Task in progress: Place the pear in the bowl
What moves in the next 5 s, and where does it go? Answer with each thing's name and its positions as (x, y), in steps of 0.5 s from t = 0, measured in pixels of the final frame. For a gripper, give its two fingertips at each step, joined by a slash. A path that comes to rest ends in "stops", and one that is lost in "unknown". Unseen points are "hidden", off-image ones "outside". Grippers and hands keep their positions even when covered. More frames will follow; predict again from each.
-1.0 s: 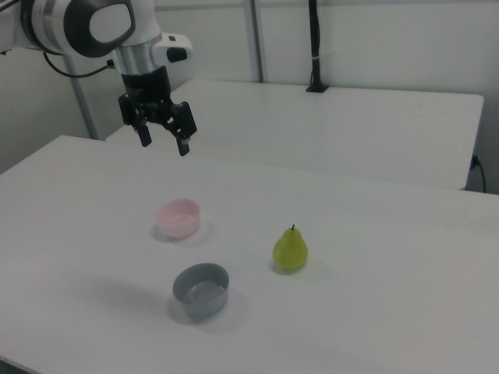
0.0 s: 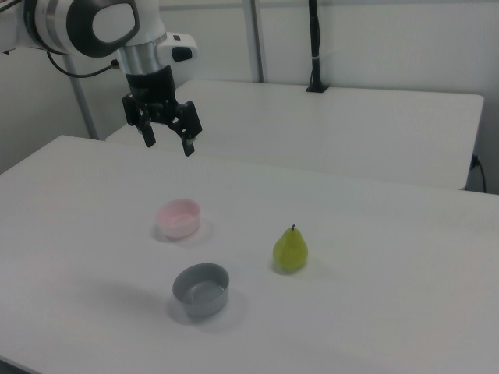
green pear: (290, 250) (290, 250) (290, 250) (290, 250) (290, 250) (290, 249) (290, 242) (291, 235) (273, 218) (208, 176) (191, 184)
gripper: (189, 153)/(154, 145) (221, 160)/(179, 159) (270, 191)/(232, 193) (295, 222)/(258, 219) (305, 242)/(273, 233) (307, 253)/(277, 242) (305, 254)/(282, 246) (304, 252)/(282, 244) (295, 226)/(273, 219) (220, 178)/(197, 173) (182, 180)/(161, 175)

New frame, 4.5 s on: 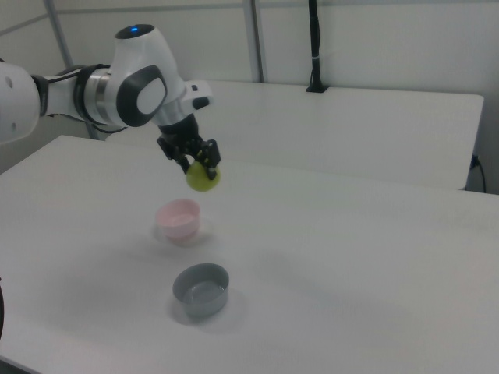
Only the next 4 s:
green pear: (202, 172) (189, 185) (177, 199) (178, 208) (179, 213) stops
gripper: (214, 176)/(192, 172) (181, 181)/(160, 176) (186, 201)/(165, 197) (189, 213)/(169, 210) (191, 211)/(168, 207) (191, 192)/(165, 189) (174, 169)/(149, 165) (189, 154)/(156, 145) (197, 156)/(161, 147)

